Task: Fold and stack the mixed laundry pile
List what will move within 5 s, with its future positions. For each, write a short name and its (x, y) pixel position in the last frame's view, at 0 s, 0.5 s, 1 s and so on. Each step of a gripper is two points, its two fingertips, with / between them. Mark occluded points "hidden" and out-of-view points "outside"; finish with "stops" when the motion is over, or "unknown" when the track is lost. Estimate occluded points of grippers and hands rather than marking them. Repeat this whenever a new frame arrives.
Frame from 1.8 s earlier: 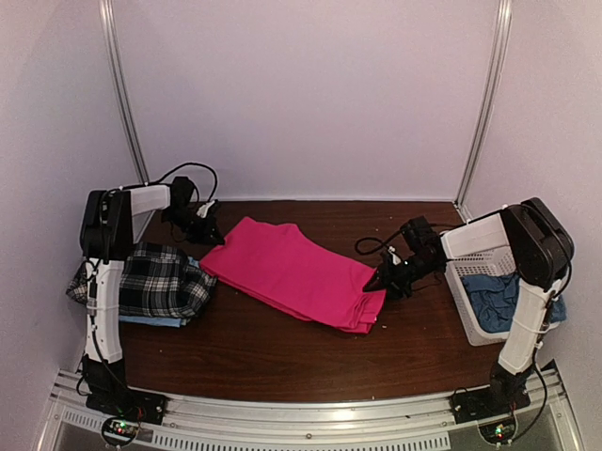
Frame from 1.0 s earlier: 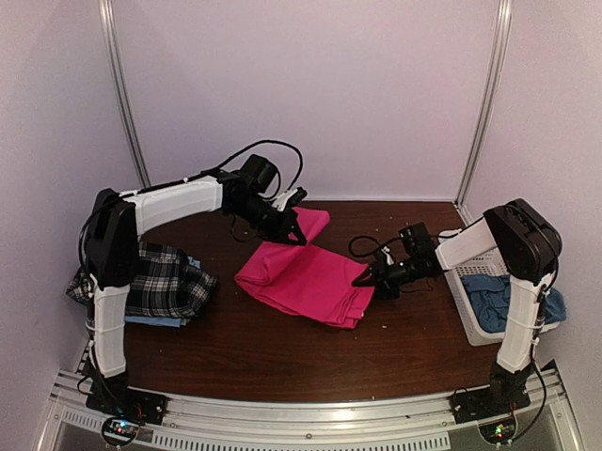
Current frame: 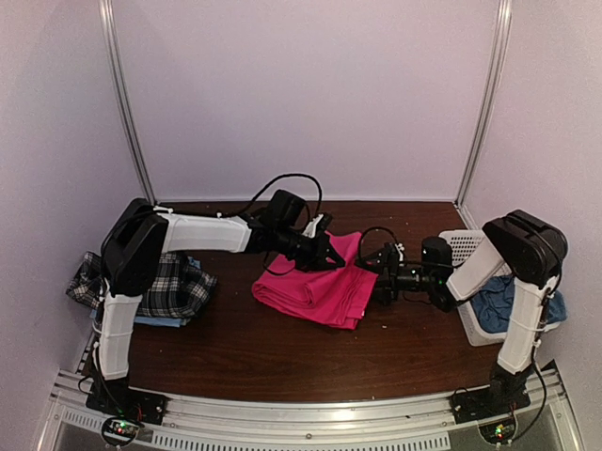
pink garment: (317, 283) (318, 283) (318, 283) (319, 282) (321, 285) (322, 285) (324, 283) (329, 281) (333, 285) (333, 283) (331, 275)
robot's left gripper: (343, 266)/(344, 265) (340, 269)/(341, 268) (340, 269)/(340, 269) (349, 263)/(349, 263) (366, 274)/(366, 274) (362, 294)/(370, 288) (305, 225)/(322, 222) (283, 287)/(292, 293) (281, 283)/(292, 294) (296, 250)/(307, 252) (262, 309)/(272, 311)
robot's right gripper: (356, 262)/(360, 287) (374, 270)/(381, 280) (370, 297)/(375, 303) (367, 299)/(367, 299) (366, 296)/(366, 296) (370, 279)/(375, 285) (367, 254)/(377, 263) (346, 279)/(357, 284) (313, 236)/(326, 238) (347, 280)/(359, 284) (339, 253)/(352, 254)

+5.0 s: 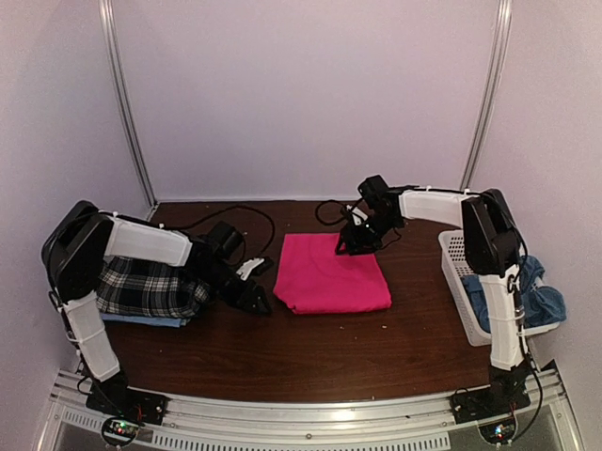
pink garment: (331, 274) (331, 274) (331, 274) (331, 274) (328, 273) (325, 272) (320, 273) (274, 273) (227, 266) (187, 247) (161, 255)
robot's left gripper: (259, 309)/(270, 312) (238, 257)/(259, 249) (228, 248)/(250, 236) (237, 264)/(260, 251) (273, 281)/(293, 264) (286, 280)/(301, 261) (294, 267)/(295, 265) (254, 256)/(257, 256) (210, 242)/(213, 243) (173, 224)/(177, 224) (137, 233)/(141, 234)
robot's right gripper: (337, 252)/(350, 253) (292, 254)/(305, 246) (288, 311)/(301, 295) (297, 304)/(299, 301) (292, 296)/(294, 293) (288, 283)/(290, 281) (285, 286)/(294, 274) (310, 234)/(327, 220) (316, 244)/(331, 232) (312, 250)/(325, 238) (312, 248)/(325, 236)

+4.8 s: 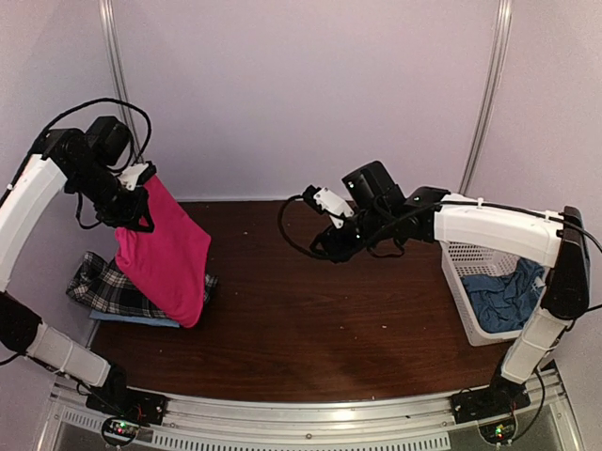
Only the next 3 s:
pink garment: (165, 253) (153, 259) (144, 270) (141, 275) stops
robot's left gripper: (147, 229)/(151, 229) (122, 240)/(126, 241) (111, 255)/(119, 258) (99, 238)/(118, 241) (95, 188)/(123, 185) (151, 142)/(183, 143) (225, 178)/(254, 186)
robot's right gripper: (312, 248)/(325, 236) (311, 248)/(324, 236) (312, 248)/(325, 236) (321, 234)/(345, 220) (371, 186)/(400, 190) (390, 170)/(418, 178) (376, 200)/(401, 206)

